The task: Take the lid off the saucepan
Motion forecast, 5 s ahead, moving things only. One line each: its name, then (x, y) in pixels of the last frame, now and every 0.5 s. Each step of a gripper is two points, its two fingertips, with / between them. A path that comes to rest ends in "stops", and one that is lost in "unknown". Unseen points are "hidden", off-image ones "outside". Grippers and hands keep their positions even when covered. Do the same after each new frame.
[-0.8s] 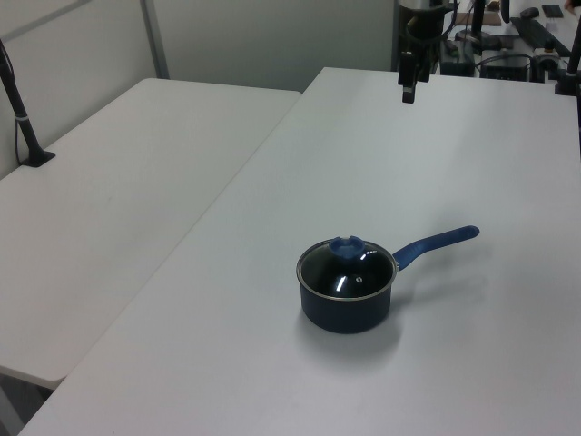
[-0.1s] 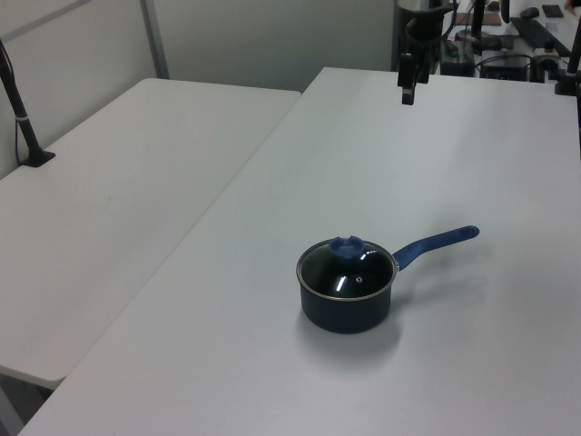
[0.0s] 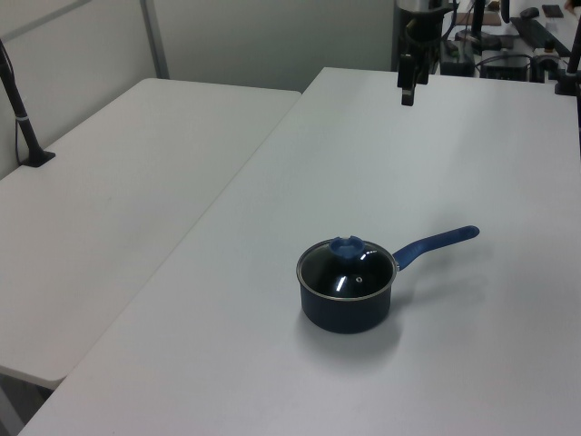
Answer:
glass lid with blue knob: (347, 267) (347, 267) (347, 267) (347, 267) (347, 267) (347, 267) (347, 267) (346, 263) (345, 255) (343, 193) (372, 190)
gripper: (421, 86)/(408, 106) (399, 109)/(389, 130) (369, 161)/(365, 185) (357, 196)/(357, 223) (347, 221)/(349, 249) (343, 237)/(344, 264) (342, 241)/(344, 265) (340, 240)/(341, 259) (341, 231)/(341, 249) (340, 173)/(337, 188) (370, 162)/(367, 176)

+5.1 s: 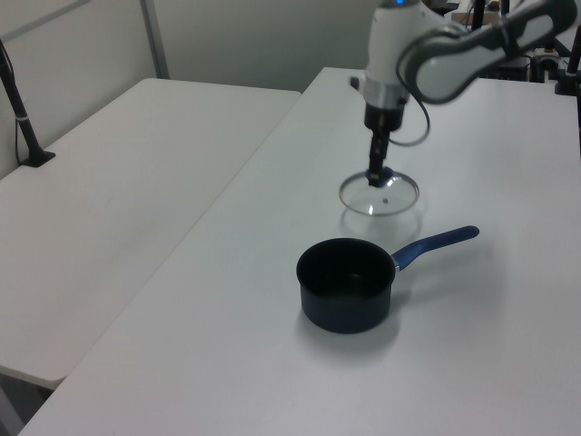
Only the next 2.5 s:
glass lid with blue knob: (379, 191) (389, 206) (389, 209) (387, 213) stops
gripper: (377, 172)/(374, 186) (388, 187)/(385, 202) (388, 190)/(383, 205) (386, 174)/(379, 197) (413, 108)/(404, 129) (431, 87)/(419, 107)

